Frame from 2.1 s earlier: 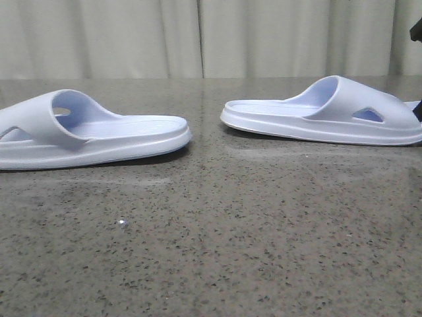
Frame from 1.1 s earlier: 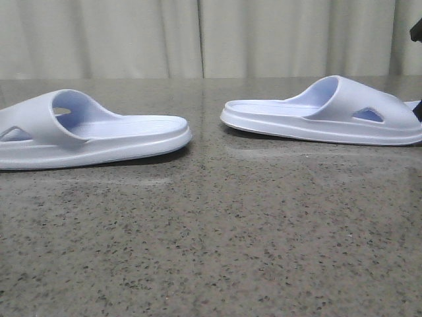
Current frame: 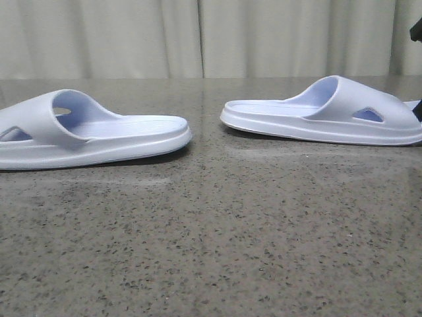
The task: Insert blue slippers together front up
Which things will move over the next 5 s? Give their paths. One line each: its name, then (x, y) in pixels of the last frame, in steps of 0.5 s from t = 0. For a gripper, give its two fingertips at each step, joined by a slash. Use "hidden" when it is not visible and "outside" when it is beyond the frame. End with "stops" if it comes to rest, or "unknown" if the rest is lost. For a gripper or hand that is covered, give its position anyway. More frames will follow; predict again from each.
pale blue slipper: (86, 135) (87, 135) (84, 116) (81, 98) (89, 49) (91, 32) (89, 34) (81, 51) (72, 72) (69, 72) (69, 67)
pale blue slipper: (328, 115) (328, 115) (306, 76) (283, 37) (262, 10) (249, 2) (216, 9) (182, 33) (162, 62) (152, 67) (144, 65)
right gripper: (412, 35)/(416, 114) (412, 35)/(416, 114) (394, 19)/(407, 65) (377, 3)/(397, 16) outside outside outside (269, 29)/(289, 37) (241, 65)/(260, 73) (227, 72)/(245, 80) (216, 72)/(234, 79)

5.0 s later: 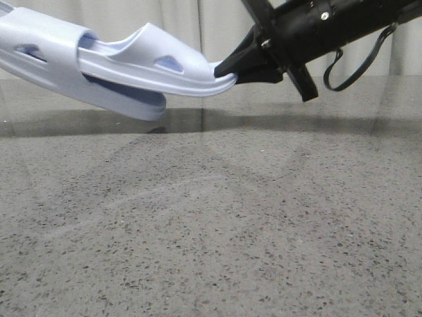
pale blue slipper: (69, 67) (75, 61) (81, 86) (86, 111) (87, 123) (90, 123) stops
pale blue slipper: (144, 65) (153, 42) (156, 56) (159, 71) (160, 81) (163, 84) stops
left gripper: outside outside outside (13, 79)/(0, 129) (16, 82)/(0, 131) (17, 49)/(0, 86) outside outside outside outside outside
right gripper: (216, 72)/(234, 79) (225, 40)/(245, 49) (227, 44)/(249, 51) (230, 47)/(252, 53) (231, 57)/(253, 62) (235, 45)/(253, 58) (266, 20)/(281, 31) (311, 0)/(327, 3) outside outside outside

